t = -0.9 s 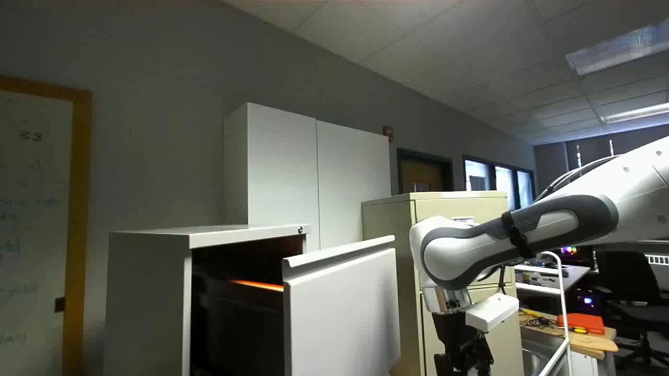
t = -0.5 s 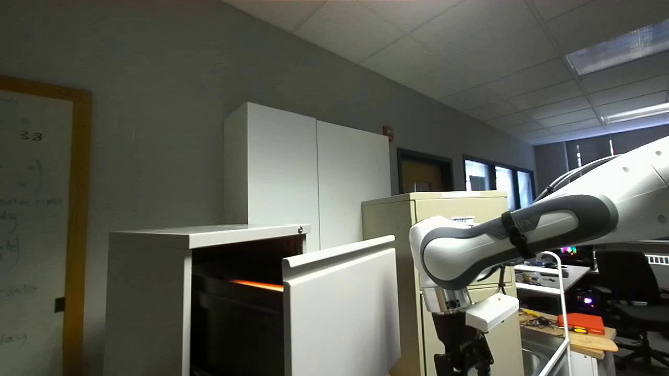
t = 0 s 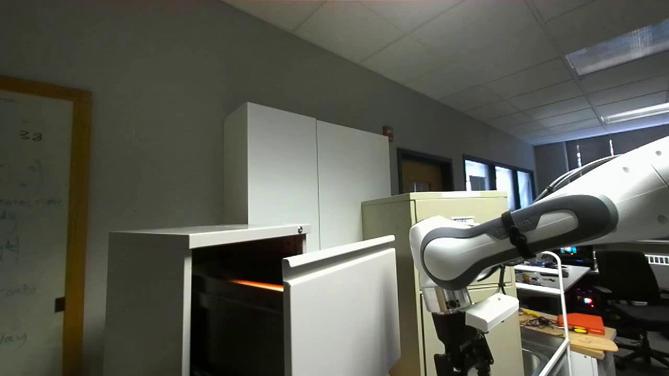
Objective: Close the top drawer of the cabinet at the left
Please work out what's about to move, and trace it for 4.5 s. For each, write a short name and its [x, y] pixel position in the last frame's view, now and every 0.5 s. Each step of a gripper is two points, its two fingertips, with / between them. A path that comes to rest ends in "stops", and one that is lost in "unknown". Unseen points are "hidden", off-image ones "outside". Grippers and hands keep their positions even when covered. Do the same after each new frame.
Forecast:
light gray cabinet drawer: [311, 314] [311, 314] [311, 314] [311, 314] [311, 314] [311, 314] [301, 314] [282, 311] [265, 308] [258, 306]
gripper: outside outside outside outside [431, 362]/[424, 368] [388, 327]/[387, 328] [359, 313]/[359, 313] [320, 311]/[319, 311] [287, 295]/[286, 296] [273, 290]/[273, 290]

